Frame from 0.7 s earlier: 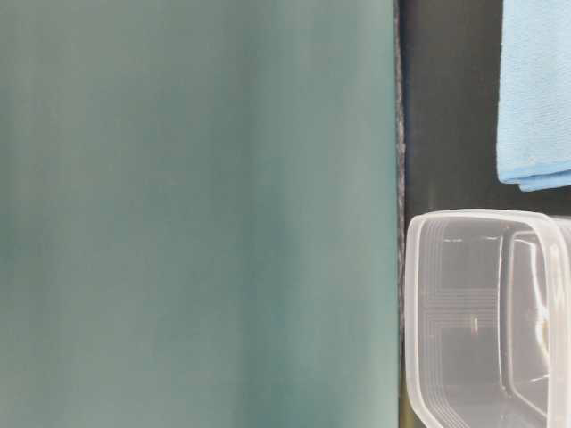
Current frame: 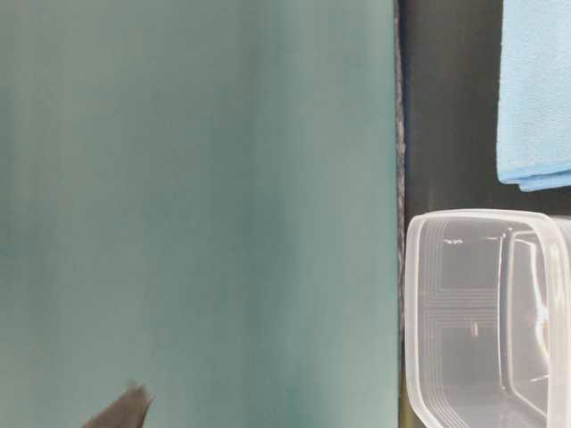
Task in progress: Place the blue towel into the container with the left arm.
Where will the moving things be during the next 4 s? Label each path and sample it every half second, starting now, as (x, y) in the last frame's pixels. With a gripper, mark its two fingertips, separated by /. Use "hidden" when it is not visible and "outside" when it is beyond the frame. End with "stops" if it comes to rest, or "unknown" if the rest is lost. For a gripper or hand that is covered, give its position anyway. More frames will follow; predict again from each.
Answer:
blue folded towel: (537, 93) (537, 93) (537, 93) (537, 93) (541, 93) (427, 101) (307, 216) (338, 300) (443, 312)
robot gripper: (147, 392)/(138, 386) (242, 229)/(234, 221) (391, 88)/(381, 75) (544, 31)/(536, 11) (569, 40)/(569, 22) (410, 68)/(407, 59) (266, 207)/(260, 199) (290, 306)/(277, 295) (376, 331)/(351, 313)

